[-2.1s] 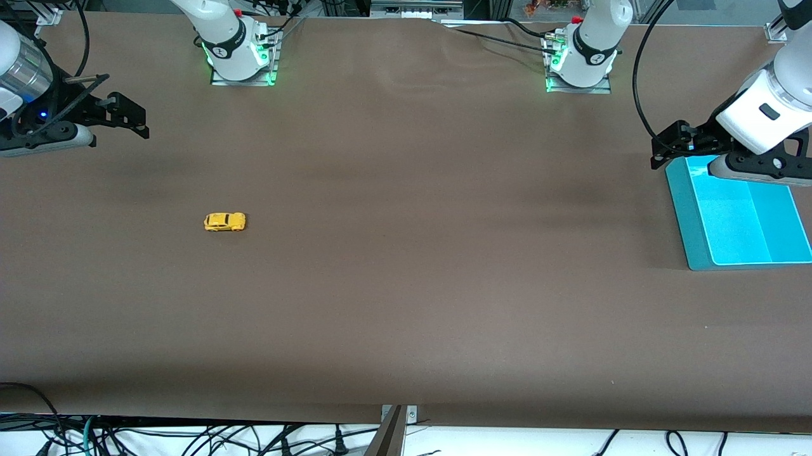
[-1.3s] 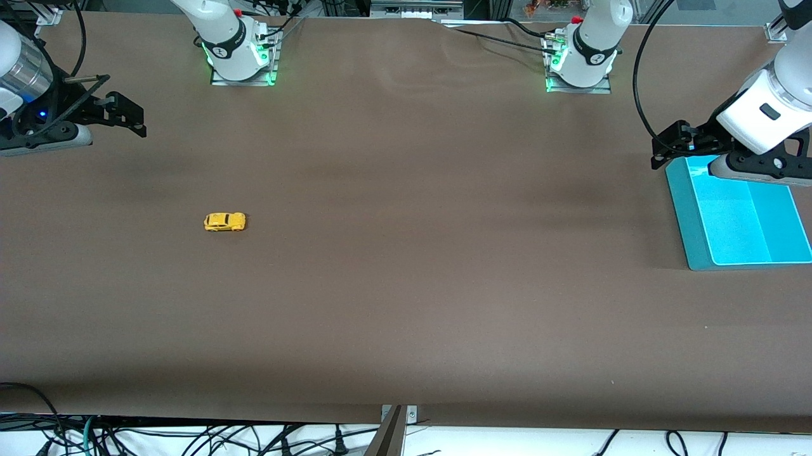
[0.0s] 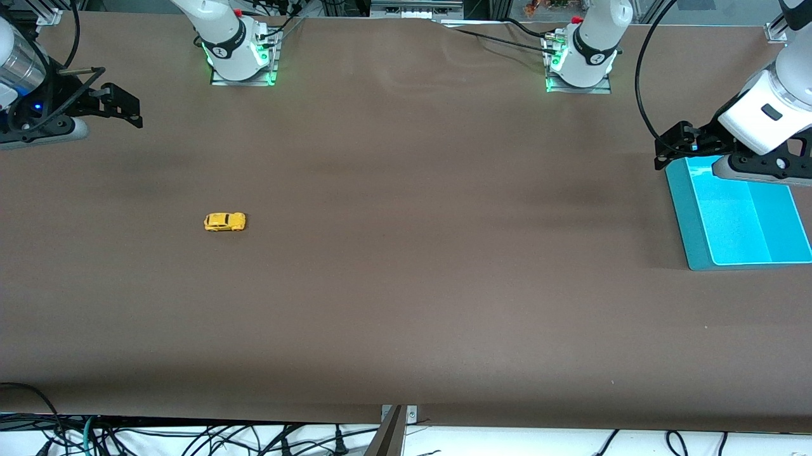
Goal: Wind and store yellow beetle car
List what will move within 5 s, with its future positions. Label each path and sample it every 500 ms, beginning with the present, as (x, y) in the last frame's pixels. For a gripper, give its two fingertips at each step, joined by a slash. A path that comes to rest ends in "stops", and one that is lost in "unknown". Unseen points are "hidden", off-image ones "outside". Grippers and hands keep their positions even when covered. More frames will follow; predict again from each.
robot's right gripper: (89, 131)/(139, 124) (90, 130)/(140, 123) (91, 131)/(141, 123) (97, 138)/(146, 130) (98, 141)/(147, 133) (101, 147)/(149, 140) (110, 160)/(156, 152) (144, 186)/(184, 171) (186, 219)/(205, 188) (208, 235)/(216, 203) (214, 230)/(220, 204)

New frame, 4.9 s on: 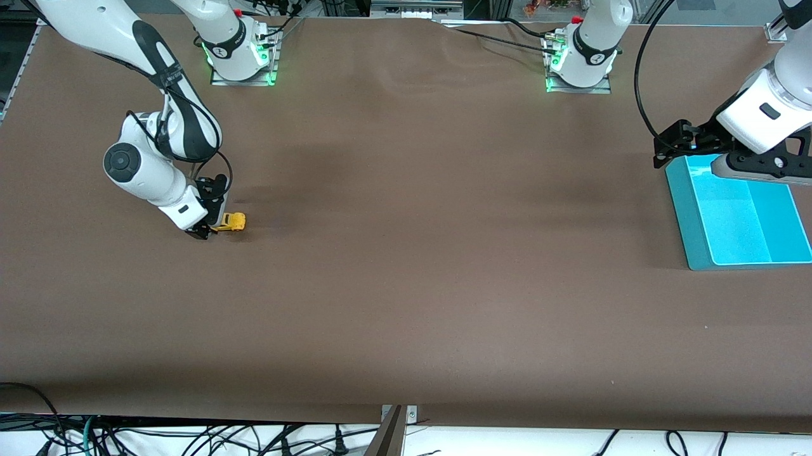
yellow beetle toy car: (225, 222) (227, 222) (238, 222) (223, 224) (193, 225) (161, 225) (164, 225) (232, 220) (375, 215) (515, 209) (602, 203)
robot's right gripper: (213, 232)/(220, 202) (216, 226)/(219, 213) (229, 227)/(229, 214) (220, 229)/(221, 217) (181, 231)/(183, 218) (145, 230)/(148, 217) (151, 233)/(155, 212) (153, 247)/(158, 214) (126, 252)/(137, 216) (114, 212)/(144, 175) (123, 172)/(168, 155)

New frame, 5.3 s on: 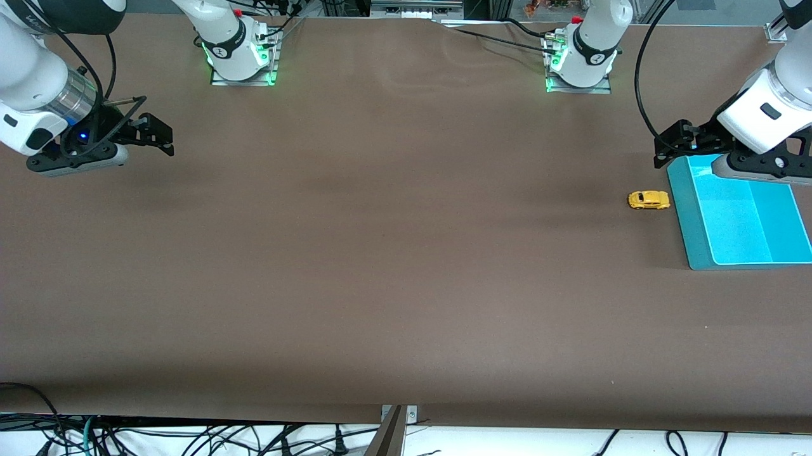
yellow beetle toy car: (648, 200) (648, 200) (648, 200) (648, 200) (648, 200) (648, 200) (648, 200) (648, 200) (648, 200) (650, 198) (681, 194)
robot's left gripper: (659, 162)/(710, 168) (660, 163)/(711, 168) (681, 167)/(730, 170) (680, 164)/(721, 181) (676, 155)/(705, 184) (650, 155)/(665, 188) (656, 175)/(661, 207) (649, 186)/(654, 215) (644, 192)/(647, 208) (644, 192)/(645, 208) (676, 187)/(677, 205)
robot's right gripper: (123, 161)/(169, 152) (120, 159)/(166, 152) (120, 158)/(166, 152) (120, 158)/(166, 152) (120, 158)/(166, 152) (117, 167)/(163, 160) (114, 170)/(161, 163) (108, 171)/(155, 164) stops

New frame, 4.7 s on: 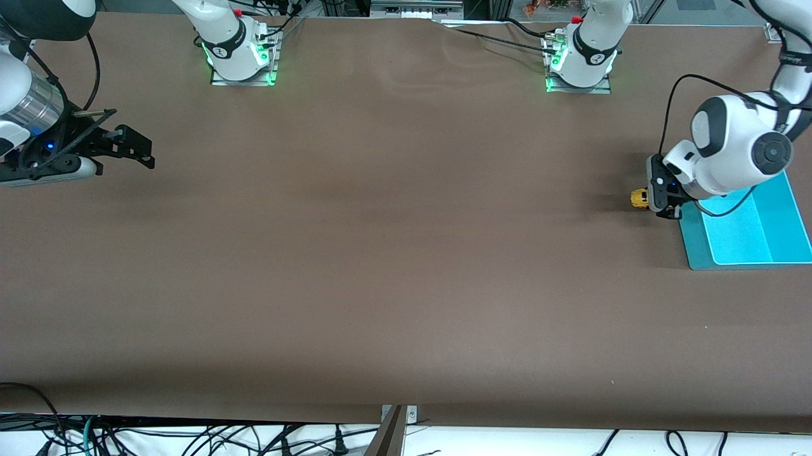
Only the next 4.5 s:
yellow beetle toy car: (651, 198) (695, 193) (726, 193) (719, 196) (714, 198) (714, 198) hidden (714, 198) stops
robot's left gripper: (648, 191)/(649, 207) (696, 184)/(697, 202) (735, 182)/(737, 199) (723, 187)/(724, 212) (744, 175)/(753, 211) (729, 166)/(752, 202) (654, 160)/(694, 188) (662, 164)/(712, 176) (682, 161)/(732, 169) (684, 160)/(734, 167)

